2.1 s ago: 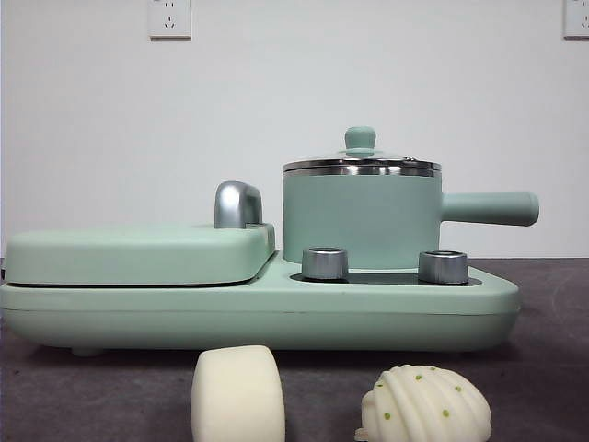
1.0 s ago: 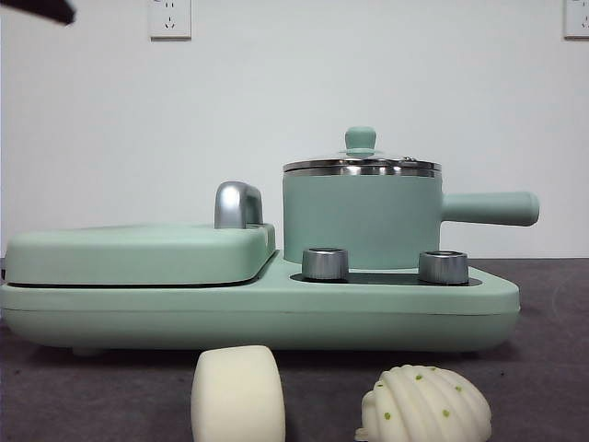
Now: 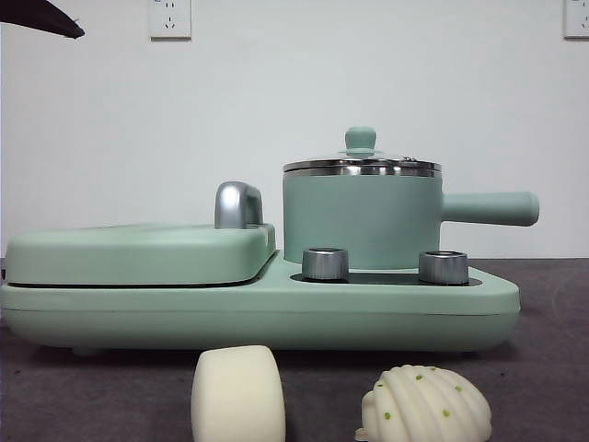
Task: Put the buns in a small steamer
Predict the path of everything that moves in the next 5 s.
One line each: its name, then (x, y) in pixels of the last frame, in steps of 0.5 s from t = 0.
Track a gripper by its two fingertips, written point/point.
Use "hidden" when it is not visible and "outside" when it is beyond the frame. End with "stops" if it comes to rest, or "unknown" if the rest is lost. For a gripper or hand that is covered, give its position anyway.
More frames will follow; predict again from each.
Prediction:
glass lid with green knob: (362, 157) (362, 157) (362, 157) (362, 157) (362, 157) (362, 157) (363, 157) (362, 153) (302, 101) (199, 88) (172, 89)
left gripper: (82, 34)/(124, 0) (96, 46)/(142, 0) (167, 70)/(217, 1) (250, 94)/(307, 38) (302, 119)/(364, 86) (335, 145)/(394, 124) (347, 147)/(379, 140) (347, 144)/(376, 138) (289, 87)/(315, 82) (188, 73)/(214, 71) (162, 76)/(187, 73)
right gripper: outside outside outside outside outside outside outside outside outside (262, 0)/(403, 94) (185, 240)/(316, 283)

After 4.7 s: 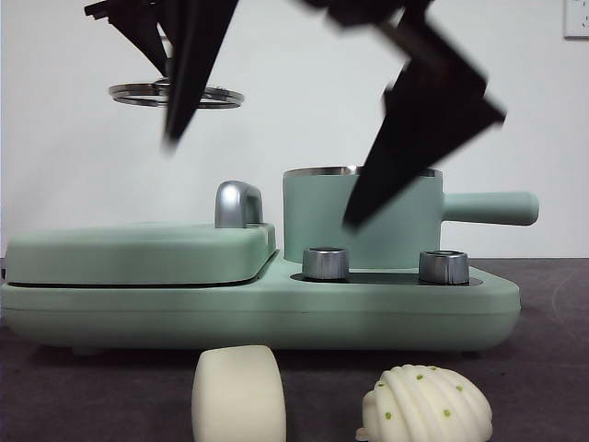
glass lid with green knob: (176, 89) (169, 89) (163, 90) (162, 91) (162, 90) (162, 90) (162, 91) (166, 91) stops
smooth white bun: (237, 399) (239, 397) (286, 197) (331, 125) hidden hidden hidden hidden hidden hidden hidden
ridged bun with green specks: (425, 407) (425, 407) (425, 407) (425, 407) (425, 407) (425, 407) (425, 407) (425, 407) (425, 407) (431, 408) (391, 263)
left gripper: (166, 75)/(190, 72) (159, 77)/(184, 74) (154, 77)/(179, 75) (152, 77)/(177, 75) (153, 76)/(178, 75) (153, 76)/(178, 75) (152, 76)/(177, 75) (156, 76)/(181, 74) stops
right gripper: (170, 145)/(350, 227) (197, 324)/(286, 333) (263, 188)/(304, 178) (316, 118)/(343, 110) (314, 165)/(359, 162) (300, 161)/(368, 168) (305, 56)/(373, 74) (411, 132)/(485, 145) (409, 358)/(503, 330) (394, 421)/(460, 389) (361, 258)/(404, 243)

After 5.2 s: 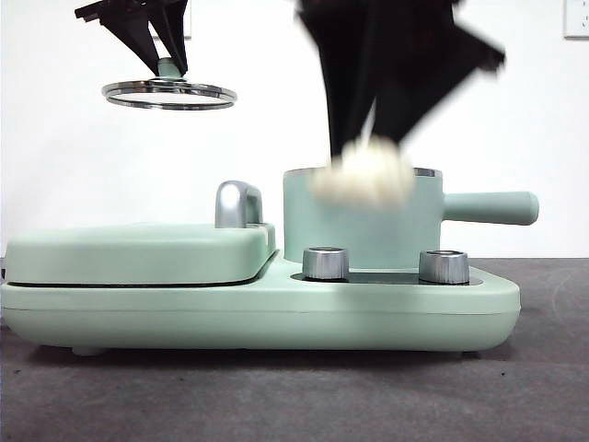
glass lid with green knob: (169, 90) (169, 90) (169, 90) (176, 90) (218, 88) (296, 88) (350, 108) (364, 119) (360, 151) (363, 154) (362, 157)
ridged bun with green specks: (364, 175) (377, 139) hidden hidden hidden hidden hidden hidden hidden hidden hidden
left gripper: (158, 75)/(184, 74) (158, 75)/(184, 74) (158, 75)/(184, 74) (165, 75)/(191, 73) (205, 72)/(233, 69) (279, 68)/(311, 64) (332, 90)/(364, 84) (348, 104)/(377, 98) (346, 141)/(373, 135) (348, 144)/(377, 139) (335, 149)/(375, 140)
right gripper: (337, 166)/(378, 155) (361, 136)/(385, 131) (364, 176)/(396, 175) (367, 103)/(411, 108) (377, 6)/(422, 18) outside outside outside outside outside outside

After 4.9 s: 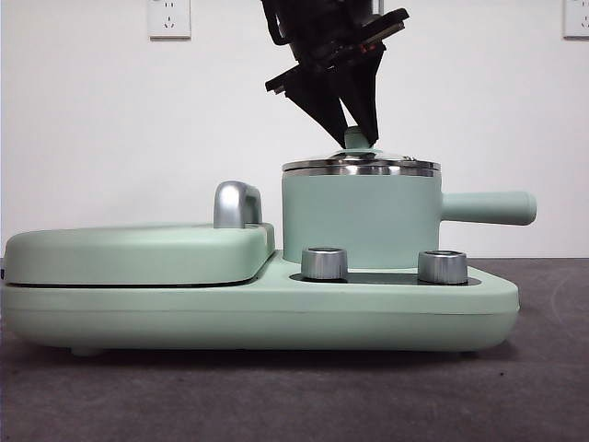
left gripper: (345, 147)/(374, 143) (277, 127)/(350, 107) (156, 3)/(225, 0) outside outside outside outside outside outside outside outside

